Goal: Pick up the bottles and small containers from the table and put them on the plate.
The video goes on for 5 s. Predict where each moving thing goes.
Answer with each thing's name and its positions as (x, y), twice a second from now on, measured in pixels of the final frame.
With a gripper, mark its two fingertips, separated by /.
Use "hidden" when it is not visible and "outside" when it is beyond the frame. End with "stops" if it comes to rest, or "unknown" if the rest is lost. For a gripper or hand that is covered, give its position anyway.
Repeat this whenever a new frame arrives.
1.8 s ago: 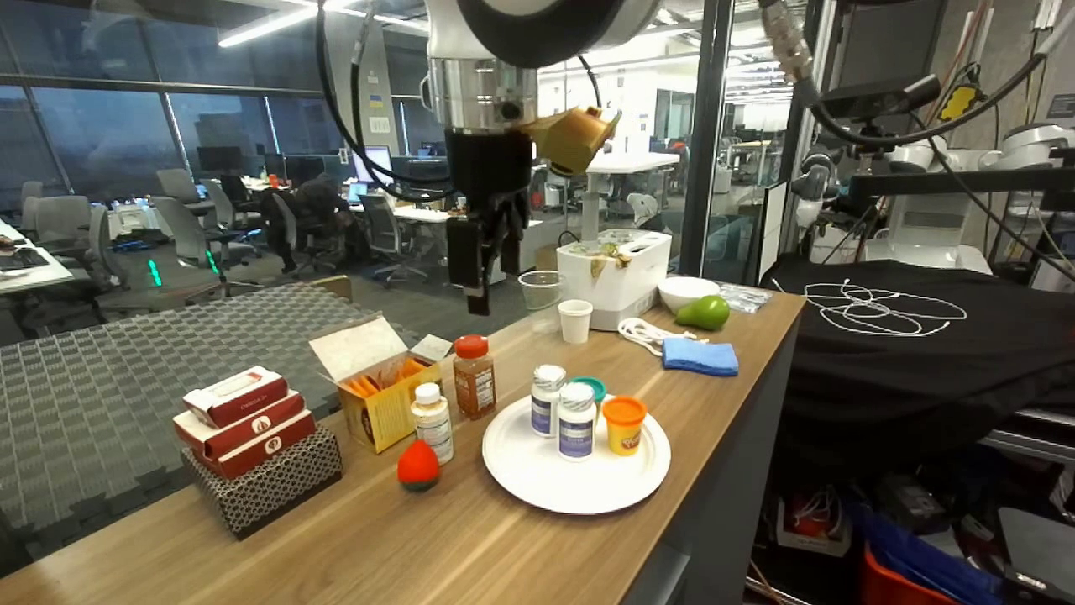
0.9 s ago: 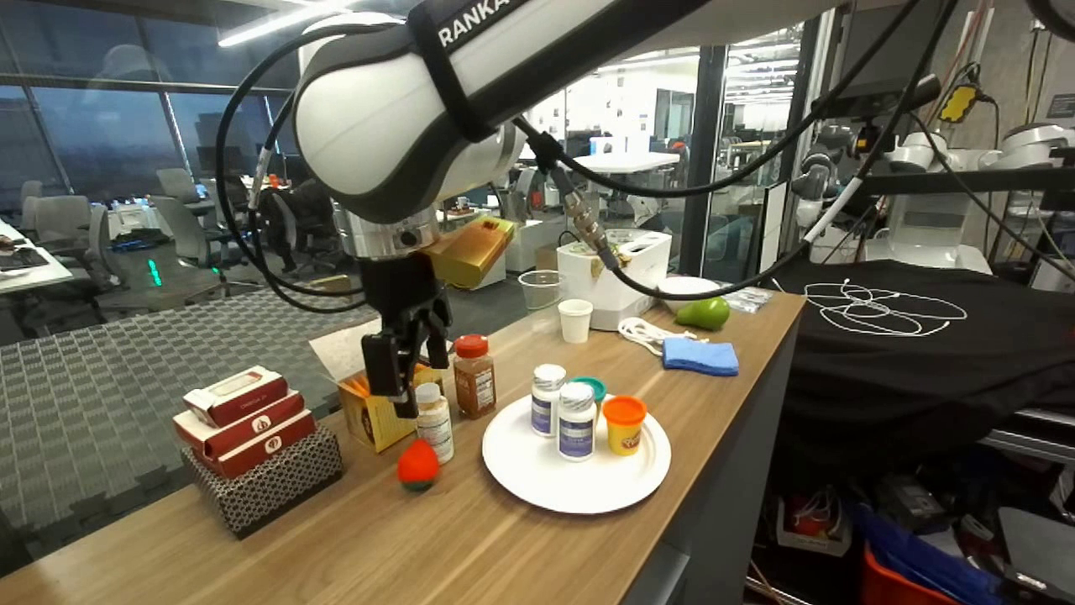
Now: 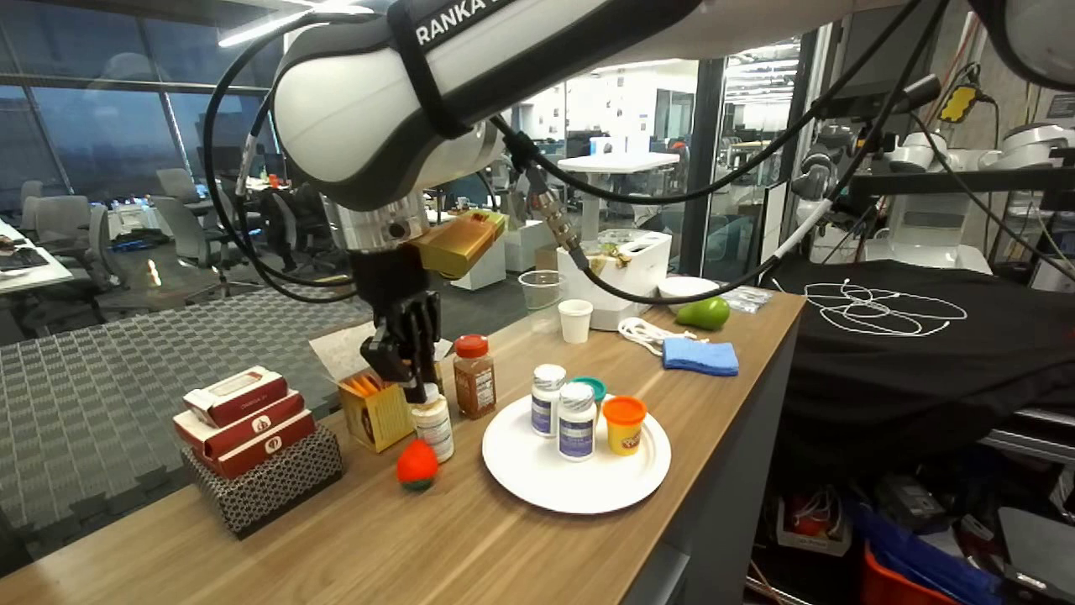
white pill bottle with green label: (432, 425) (433, 411) (438, 387) (484, 407) (497, 401) (509, 404) (527, 419) stops
gripper: (429, 384)/(419, 399) (432, 372)/(422, 386) (431, 341)/(421, 355) (482, 366)/(474, 379) (497, 360)/(489, 373) (508, 363)/(500, 376) (527, 379)/(520, 392) (525, 381)/(519, 395) (525, 371)/(513, 398) (520, 335)/(502, 376) (513, 304)/(494, 339)

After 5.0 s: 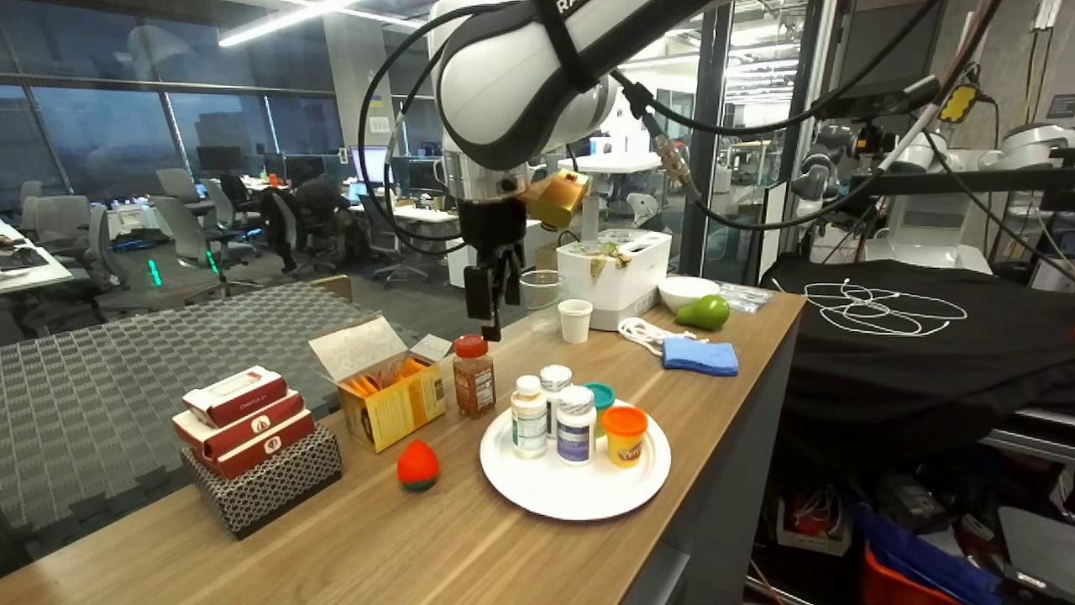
spice jar with red lid: (474, 378) (474, 378) (474, 378) (471, 380) (469, 382) (464, 381) (463, 368) (472, 367) (521, 412) (537, 431) (540, 433)
gripper: (513, 304)/(494, 339) (485, 318)/(469, 349) (474, 325)/(460, 356) (481, 340)/(469, 369) (480, 351)/(472, 366) (472, 348)/(462, 364) (448, 314)/(436, 332) (478, 324)/(467, 344) (527, 372)/(522, 397) (550, 393)/(547, 419) (545, 394)/(541, 419)

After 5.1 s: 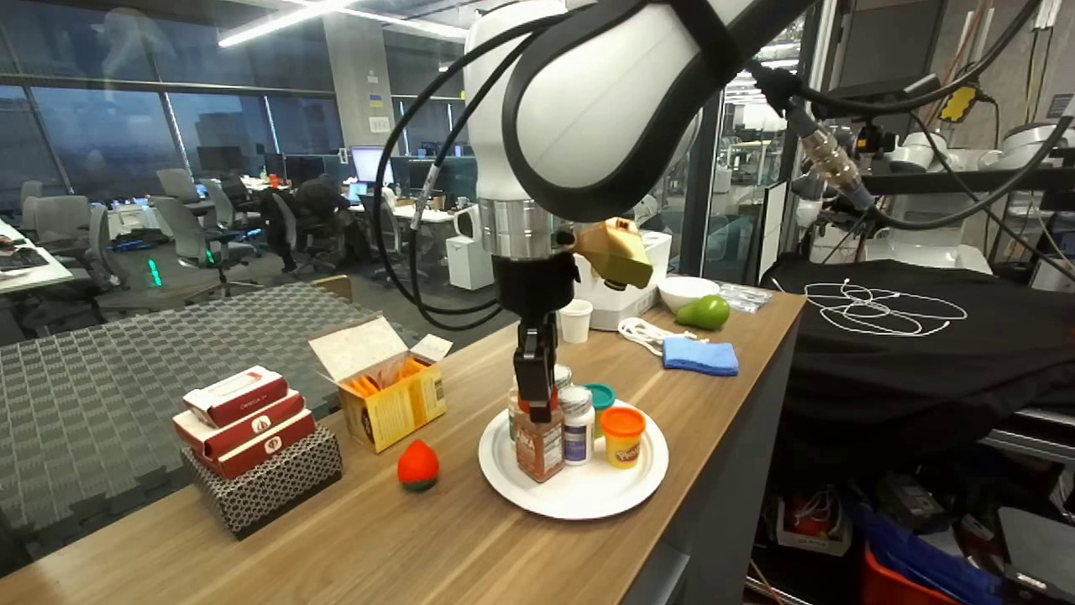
red plush strawberry: (418, 465) (418, 465) (418, 465) (418, 465) (418, 465) (418, 465) (418, 465) (418, 459) (415, 388) (412, 316) (457, 318)
gripper: (545, 393)/(542, 419) (543, 374)/(542, 418) (509, 317)/(512, 363) (461, 347)/(458, 392) (429, 433)/(422, 485) (412, 431)/(402, 482) (417, 436)/(409, 481) (420, 451)/(416, 479) (410, 424)/(404, 450) (401, 309)/(386, 331) (453, 293)/(438, 314)

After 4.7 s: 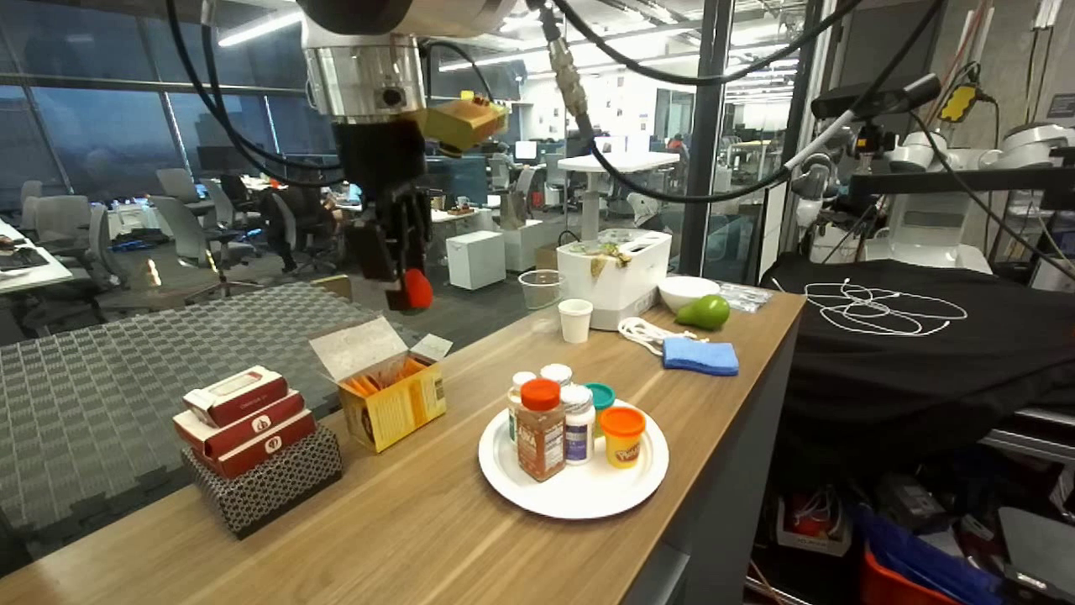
red plush strawberry: (412, 292) (479, 330) (547, 368) (613, 406) (635, 421) (616, 433) (603, 456) (595, 455) (589, 467) (586, 479) (585, 479)
gripper: (417, 288)/(401, 308) (467, 309)/(452, 331) (526, 344)/(507, 371) (622, 396)/(608, 430) (641, 403)/(630, 435) (619, 417)/(611, 448) (599, 448)/(595, 481) (593, 444)/(588, 475) (589, 433)/(583, 474) (586, 420)/(579, 475) (580, 419)/(576, 475)

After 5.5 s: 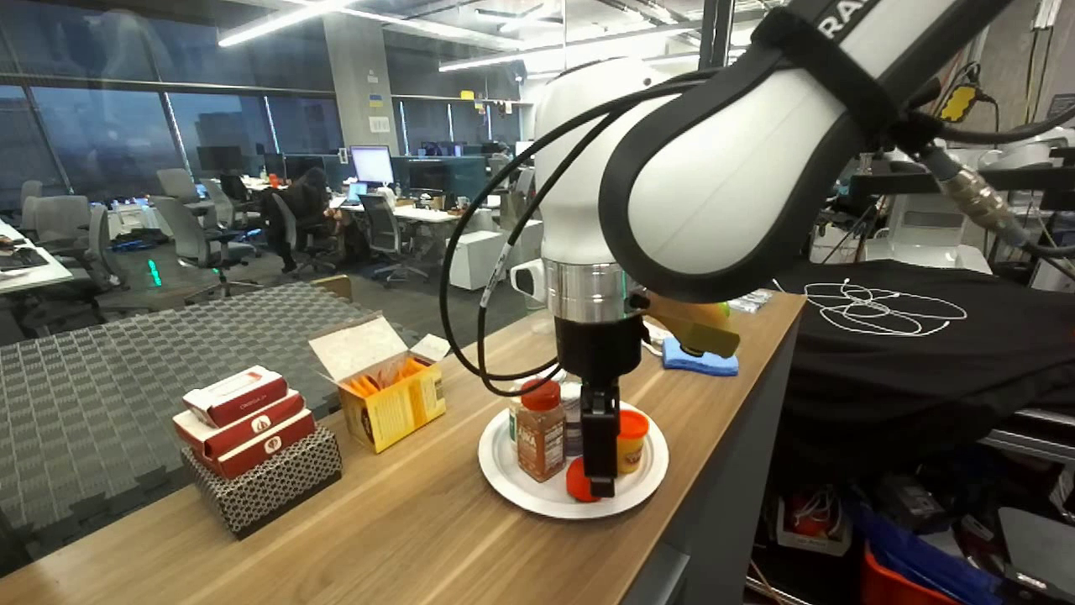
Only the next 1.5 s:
gripper: (601, 432)/(603, 492) (613, 405)/(616, 466) (616, 303)/(609, 354) (626, 204)/(615, 254)

